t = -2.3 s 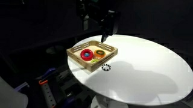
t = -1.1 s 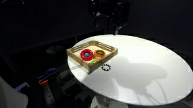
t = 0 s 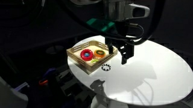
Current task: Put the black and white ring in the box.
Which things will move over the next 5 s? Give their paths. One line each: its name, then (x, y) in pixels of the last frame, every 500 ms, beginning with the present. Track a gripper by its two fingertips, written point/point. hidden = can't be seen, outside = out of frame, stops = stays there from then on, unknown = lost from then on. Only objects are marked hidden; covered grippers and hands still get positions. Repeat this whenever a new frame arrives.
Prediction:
gripper: (123, 64)/(111, 54) (121, 66)/(110, 56) (120, 67)/(110, 57) (114, 70)/(109, 59) (110, 70)/(109, 60) (108, 71)/(109, 61) (105, 72)/(108, 62) (105, 73)/(108, 64) stops

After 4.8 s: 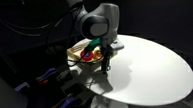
black and white ring: (106, 67) (107, 67) (107, 67) (107, 67) (107, 67) (107, 67) (108, 66) (113, 62) (113, 55) (107, 48) (101, 47)
gripper: (104, 73)/(108, 65) (105, 73)/(108, 65) (105, 73)/(108, 64) (106, 73)/(109, 64) (106, 72)/(109, 64) (106, 73)/(109, 64) (108, 71)/(110, 65) (115, 68)/(117, 62) (114, 57)/(115, 52) (107, 51)/(109, 46) (101, 50)/(102, 46)

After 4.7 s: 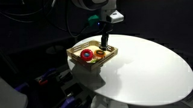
black and white ring: (103, 47) (99, 47) (98, 48) (99, 51) (97, 56) (96, 59) stops
gripper: (104, 51)/(106, 46) (100, 50)/(99, 45) (100, 51)/(98, 46) (101, 53)/(99, 49) (100, 55)/(99, 51) (100, 56)/(97, 50) (97, 57)/(94, 51) (94, 56)/(89, 50) (93, 51)/(88, 44) (94, 37)/(87, 31) (99, 20)/(88, 15)

